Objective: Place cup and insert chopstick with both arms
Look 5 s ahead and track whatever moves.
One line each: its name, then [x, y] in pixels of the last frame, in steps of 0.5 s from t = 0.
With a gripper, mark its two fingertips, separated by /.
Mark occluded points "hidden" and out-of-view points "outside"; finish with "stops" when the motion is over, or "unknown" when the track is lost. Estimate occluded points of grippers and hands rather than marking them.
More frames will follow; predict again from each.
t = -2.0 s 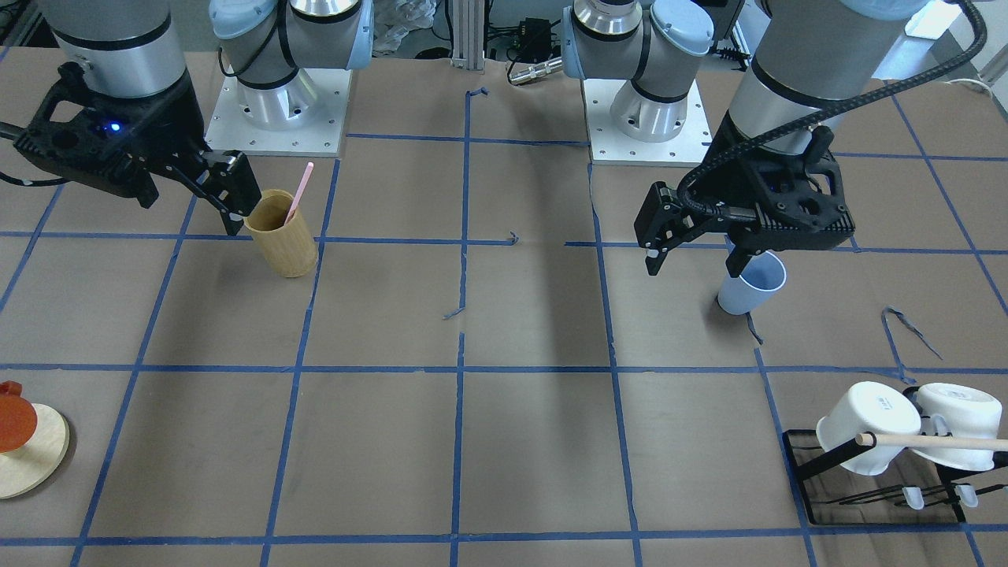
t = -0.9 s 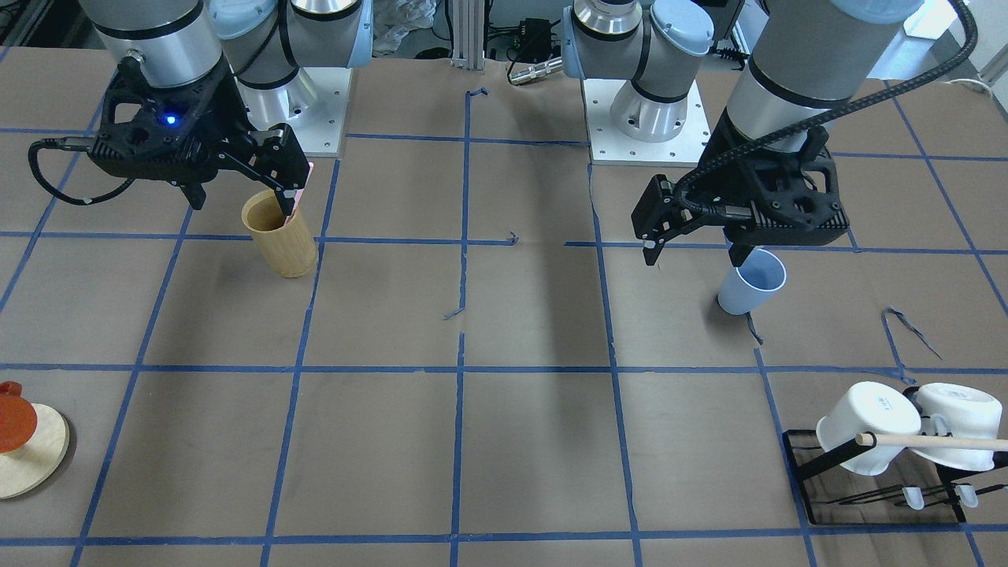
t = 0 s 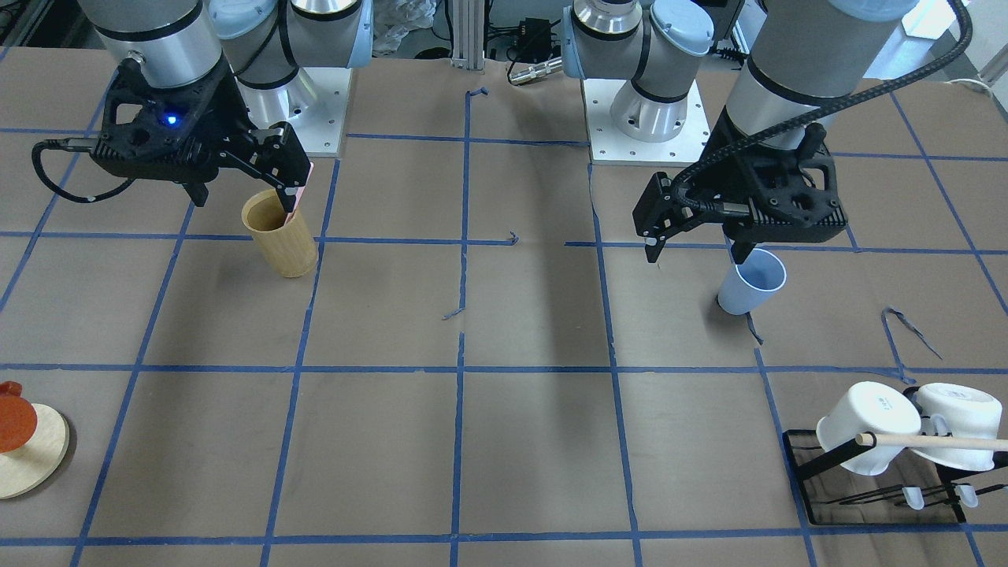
light blue cup: [751, 282] [751, 282] [751, 282] [751, 282] [751, 282] [747, 283] [737, 286] [727, 288] [649, 314] [536, 358] [495, 386]
pink chopstick: [291, 214] [291, 214] [291, 214] [291, 214] [291, 214] [291, 215] [291, 216] [290, 218] [284, 206] [269, 197] [251, 220]
robot's left gripper: [732, 257]/[653, 257] [770, 257]/[692, 252] [839, 262]/[767, 250] [831, 266]/[771, 255] [823, 270]/[769, 261] [802, 275]/[757, 271] [777, 276]/[757, 274] [764, 282]/[761, 282] [653, 310]/[649, 310] [549, 368]/[546, 368] [495, 406]/[491, 406]
robot's right gripper: [287, 208]/[207, 203] [280, 205]/[201, 198] [196, 206]/[128, 185] [227, 210]/[180, 178] [290, 207]/[254, 171] [318, 201]/[287, 164] [325, 187]/[305, 162] [320, 176]/[317, 172] [314, 160]/[311, 155] [297, 136]/[294, 131] [282, 154]/[280, 148]

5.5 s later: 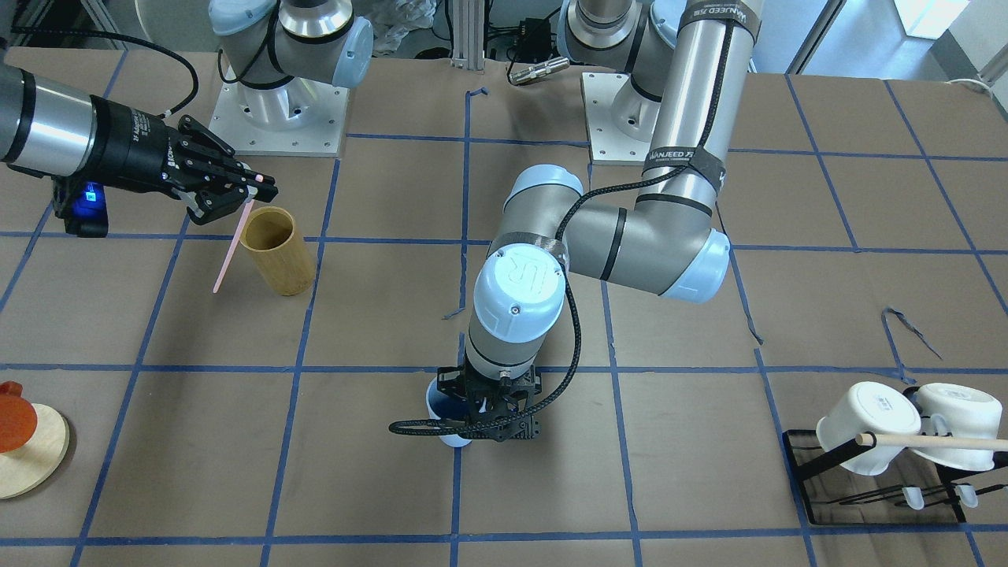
pink chopstick: [233, 243] [232, 244] [264, 252] [303, 260] [358, 291] [426, 341] [445, 359] [452, 368] [457, 375] [461, 377] [465, 380]
robot's left gripper: [486, 404]/[482, 404] [530, 394]/[480, 388] [697, 339]/[621, 326] [736, 274]/[661, 270] [722, 265]/[645, 263] [713, 257]/[634, 251] stops
robot's right gripper: [274, 192]/[272, 186] [273, 197]/[271, 191] [278, 195]/[276, 190] [313, 197]/[312, 192] [398, 242]/[398, 236] [460, 301]/[460, 293] [467, 329]/[467, 322] [471, 331]/[471, 323] [476, 342]/[474, 306] [444, 362]/[438, 297] [400, 355]/[377, 308]

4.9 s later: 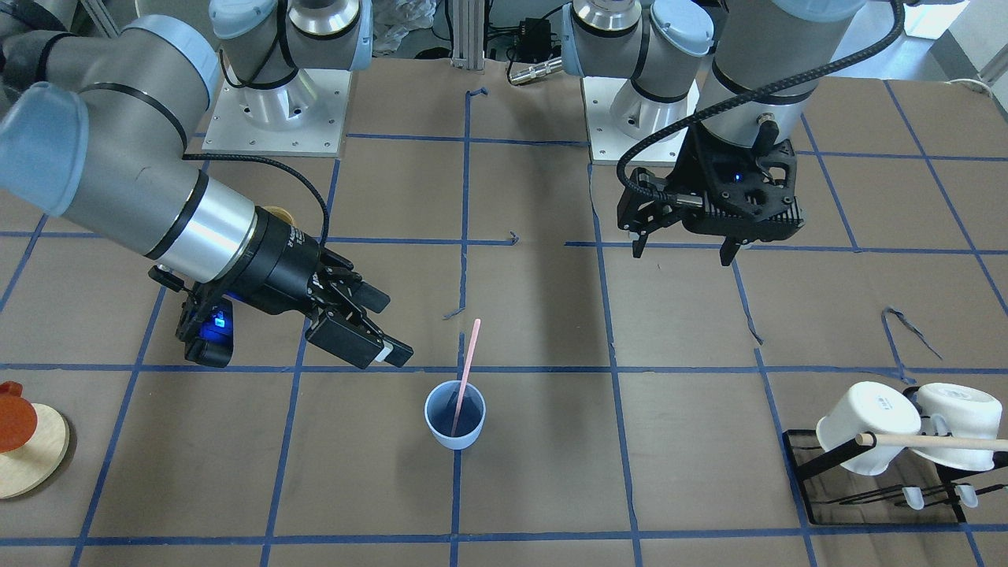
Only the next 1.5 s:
robot's right gripper: [407, 355]/[389, 305] [348, 330]/[307, 293] [288, 287]/[237, 250] [257, 243]/[191, 216]

